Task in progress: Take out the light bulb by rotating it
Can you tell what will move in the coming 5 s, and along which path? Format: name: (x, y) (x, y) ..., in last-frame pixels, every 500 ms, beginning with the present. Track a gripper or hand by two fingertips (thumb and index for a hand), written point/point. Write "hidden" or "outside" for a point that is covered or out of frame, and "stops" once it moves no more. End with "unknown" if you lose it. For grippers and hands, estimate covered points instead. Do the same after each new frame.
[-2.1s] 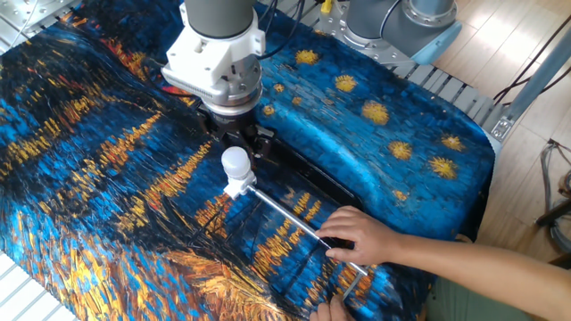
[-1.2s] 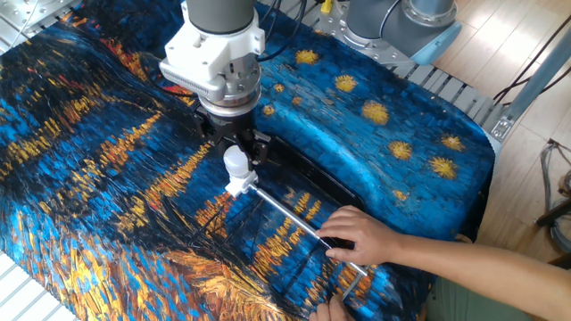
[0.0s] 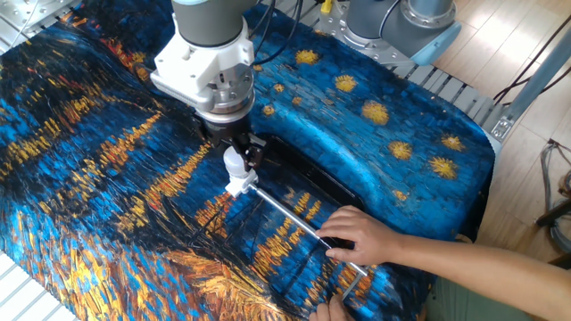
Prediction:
hand on the right: (327, 253)/(316, 234) (327, 253)/(316, 234) (327, 253)/(316, 234) (327, 253)/(316, 234) (326, 253)/(315, 234) (326, 252)/(315, 234) (326, 252)/(315, 234) (326, 254)/(314, 236) (326, 255)/(314, 236) (326, 255)/(315, 236) (317, 245)/(303, 224)
gripper: (250, 167)/(224, 154) (249, 168)/(226, 157) (244, 167)/(231, 160) (236, 166)/(235, 166) (228, 170)/(228, 169) (227, 166)/(226, 166) (224, 166)/(224, 166) (225, 172)/(224, 172) (234, 165)/(195, 180) (237, 155)/(197, 166) (254, 155)/(218, 154)

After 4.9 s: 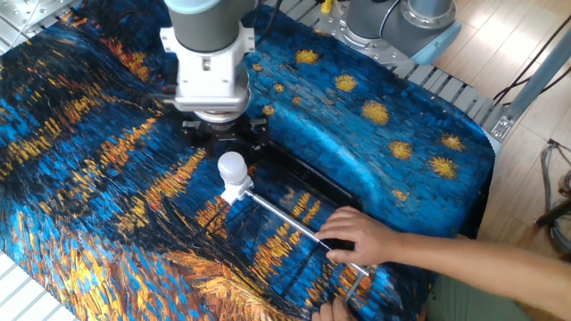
hand on the right: (327, 255)/(316, 235) (274, 205)/(253, 177) (274, 207)/(252, 180) (292, 228)/(277, 205) (323, 251)/(309, 232) (324, 251)/(311, 238) stops
gripper: (250, 152)/(211, 154) (256, 161)/(223, 155) (256, 166)/(226, 158) (254, 168)/(227, 159) (247, 168)/(229, 161) (238, 168)/(230, 165) (230, 165)/(226, 164) (223, 164)/(220, 163) (221, 166)/(219, 166) (222, 165)/(217, 166) (239, 164)/(207, 172)

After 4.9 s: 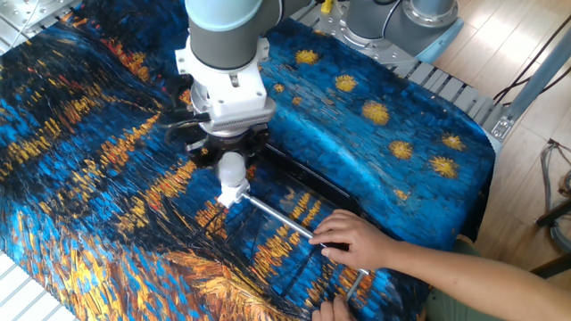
gripper: (237, 164)/(208, 171) (241, 163)/(206, 173) (249, 158)/(213, 164) (258, 160)/(221, 158) (255, 164)/(221, 157) (252, 168)/(220, 159) (248, 169)/(220, 158) (245, 170)/(221, 159) (240, 170)/(227, 163) (236, 170)/(227, 166) (229, 168)/(221, 167)

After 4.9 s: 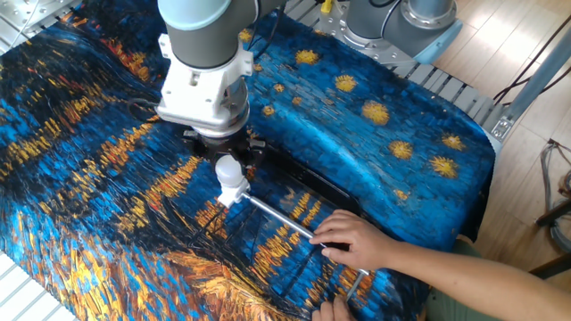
gripper: (232, 169)/(223, 167) (221, 167)/(214, 167) (218, 172)/(212, 173) (224, 168)/(202, 175) (229, 162)/(192, 176) (230, 151)/(190, 166) (251, 150)/(211, 152) (260, 160)/(226, 153) (256, 165)/(226, 155) (252, 166)/(223, 155) (247, 168)/(220, 155)

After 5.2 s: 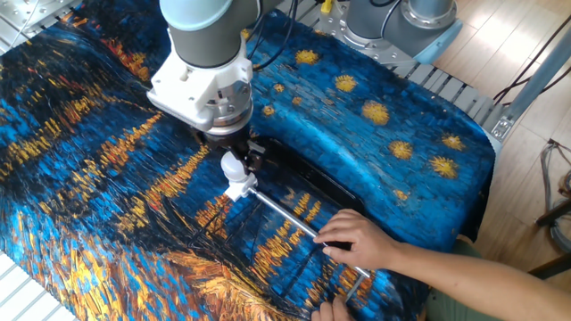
gripper: (246, 168)/(220, 155) (246, 168)/(224, 156) (241, 165)/(229, 158) (237, 165)/(226, 160) (234, 167)/(222, 164) (231, 167)/(218, 166) (229, 165)/(216, 166) (226, 166)/(213, 169) (225, 167)/(212, 171) (225, 170)/(211, 175) (228, 171)/(210, 178)

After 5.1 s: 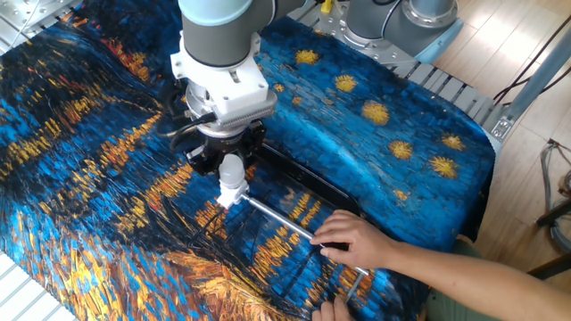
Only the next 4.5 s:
gripper: (230, 170)/(208, 179) (235, 165)/(201, 181) (239, 159)/(201, 175) (253, 152)/(213, 159) (260, 160)/(224, 155) (255, 167)/(223, 159) (252, 170)/(224, 162) (247, 170)/(231, 164) (241, 167)/(232, 164) (240, 167)/(231, 165)

